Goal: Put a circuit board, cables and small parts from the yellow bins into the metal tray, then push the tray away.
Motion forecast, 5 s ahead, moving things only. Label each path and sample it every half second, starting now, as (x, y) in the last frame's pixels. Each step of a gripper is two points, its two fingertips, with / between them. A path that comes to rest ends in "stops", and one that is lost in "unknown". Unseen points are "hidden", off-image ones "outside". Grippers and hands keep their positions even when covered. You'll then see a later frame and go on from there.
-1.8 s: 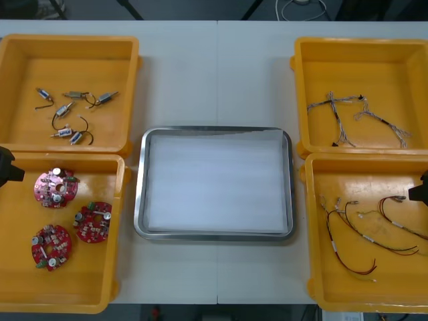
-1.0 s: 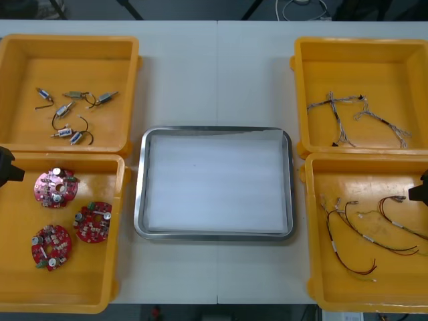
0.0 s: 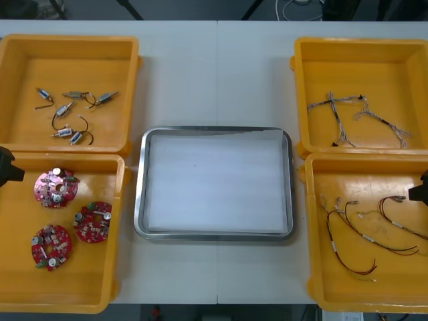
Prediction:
robot's left gripper: (23, 176)/outside (23, 176)/outside (23, 176)/outside (23, 176)/outside (22, 181)/outside (19, 195)/outside (22, 212)/outside (33, 228)/(10, 230) (39, 235)/(17, 237) (47, 236)/(26, 239) (44, 238)/(29, 239)
robot's right gripper: (409, 196)/outside (409, 196)/outside (409, 196)/outside (409, 196)/outside (409, 196)/outside (416, 188)/outside (427, 206)/outside (416, 222)/outside (397, 233)/(416, 223) (394, 236)/(411, 224) (391, 235)/(406, 225)

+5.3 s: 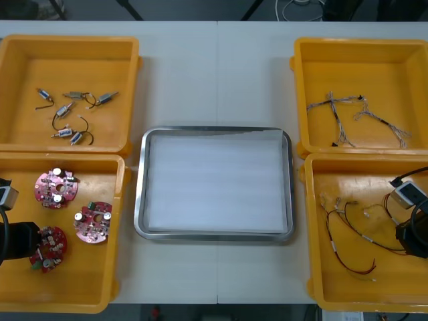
round red circuit board: (47, 249) (37, 250) (18, 242) (32, 220) (85, 207) (137, 203) (167, 203) (172, 207) stops
red, black and yellow cable: (402, 221) (407, 214) (417, 202) (420, 197) (410, 195) (400, 186) (391, 181) (385, 180) (353, 175) (321, 170) hidden
robot's left gripper: (39, 238)/(33, 239) (38, 240)/(31, 241) (3, 234)/outside (11, 202)/(3, 201) (81, 189)/(74, 188) (133, 184)/(127, 182) (167, 191)/(161, 189) (174, 197)/(156, 189) (171, 195)/(151, 188) (144, 153)/(121, 148) (105, 110)/(81, 112)
robot's right gripper: (397, 228)/(397, 228) (407, 222)/(408, 222) outside outside outside (408, 189)/(408, 189) (401, 189)/(401, 189) (401, 189)/(401, 189) (391, 186)/(391, 186) (338, 173)/(338, 173) (260, 172)/(260, 172)

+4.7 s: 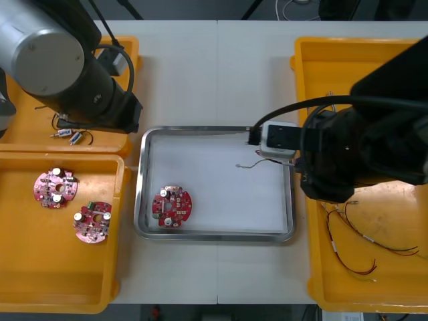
red, black and yellow cable: (294, 166) hidden (234, 195) stops
small silver solenoid with black wire: (45, 97) (45, 97) (45, 97) (45, 97) (45, 97) (45, 97) (45, 97) (44, 97) (43, 95) (42, 86) (45, 83)
robot's left gripper: (137, 131)/(113, 128) (90, 102)/(65, 106) (66, 79)/(45, 89) (50, 74)/(29, 85) (44, 75)/(25, 85) (41, 74)/(24, 85) (51, 82)/(34, 93) (53, 93)/(36, 103) (49, 96)/(43, 100) (54, 94)/(49, 97) (56, 84)/(49, 86)
robot's right gripper: (300, 169)/(300, 169) (258, 182)/(258, 182) (236, 182)/(236, 182) (243, 199)/(243, 198) (243, 214)/(240, 194) (246, 206)/(244, 183) (256, 179)/(258, 154) (273, 128)/(283, 102) (341, 104)/(359, 82) (397, 96)/(421, 83) (413, 113)/outside

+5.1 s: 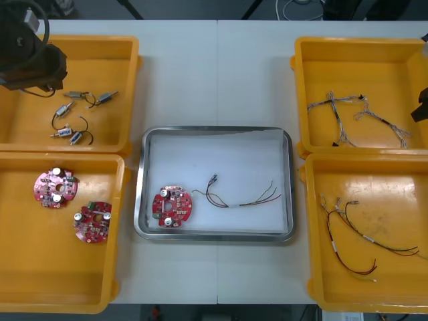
small silver solenoid with black wire: (46, 83) (83, 108) (136, 142) hidden hidden (162, 165) stops
grey twisted cable: (381, 122) (381, 122) (381, 122) (381, 122) (381, 122) (384, 121) (391, 118) (394, 109) (377, 91) (331, 92) (276, 124)
robot's left gripper: (59, 87)/(52, 88) (95, 108)/(87, 111) (148, 143)/(140, 144) (169, 155)/(162, 155) (170, 162)/(163, 162) (178, 162)/(157, 161) (182, 163)/(160, 162) (160, 132)/(135, 135) (108, 111)/(84, 110) (76, 104)/(52, 104) (68, 98)/(46, 96)
robot's right gripper: (413, 118)/outside (410, 113)/outside (395, 110)/(413, 101) (388, 119)/(405, 110) (387, 126)/(404, 119) (388, 126)/(396, 122) (397, 123)/(397, 123) (401, 110)/(402, 110) (395, 91)/(396, 91) (343, 92)/(343, 91) (290, 121)/(290, 120)

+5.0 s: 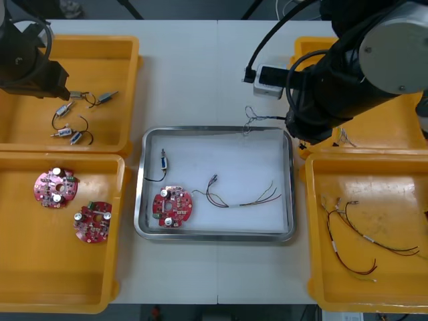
grey twisted cable: (276, 124) (249, 142) (244, 155) stops
small silver solenoid with black wire: (62, 113) (62, 113) (62, 113) (62, 113) (62, 113) (60, 110) (59, 107) (71, 108) (105, 115) (139, 122) (173, 148)
robot's left gripper: (68, 98)/(46, 96) (66, 96)/(45, 97) (66, 99)/(46, 100) (74, 105)/(55, 105) (75, 115)/(56, 115) (69, 115)/(64, 115) (65, 118)/(59, 118) (60, 112)/(54, 112) (75, 101)/(68, 100) (141, 128)/(134, 127) (176, 155)/(169, 154)
robot's right gripper: (290, 121)/(290, 120) (256, 139)/(256, 139) (247, 152)/(247, 152) (244, 167)/(246, 147) (260, 168)/(263, 146) (279, 131)/(295, 112) (335, 138)/(359, 129) (396, 160)/(423, 158) (407, 189)/outside (409, 195)/outside (410, 194)/outside

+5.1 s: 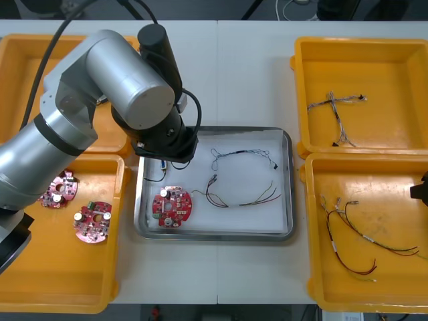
small silver solenoid with black wire: (179, 153) (184, 161) (181, 168) stops
robot's left gripper: (178, 159)/(172, 158) (183, 167)/(177, 166) (191, 166)/(171, 163) (185, 165)/(165, 161) (169, 136)/(146, 135) (110, 129)/(87, 130) (47, 145)/(22, 147) (31, 170)/(5, 172) (27, 184)/(1, 185) (24, 186)/outside (24, 186)/outside
robot's right gripper: (411, 194)/outside (412, 192)/outside (411, 192)/outside (404, 192)/outside (360, 197)/(383, 188) (307, 199)/(325, 181) (267, 208)/(275, 185) (229, 226)/(234, 202) (218, 248)/(221, 224) (213, 252)/(215, 229) (215, 241)/(215, 234)

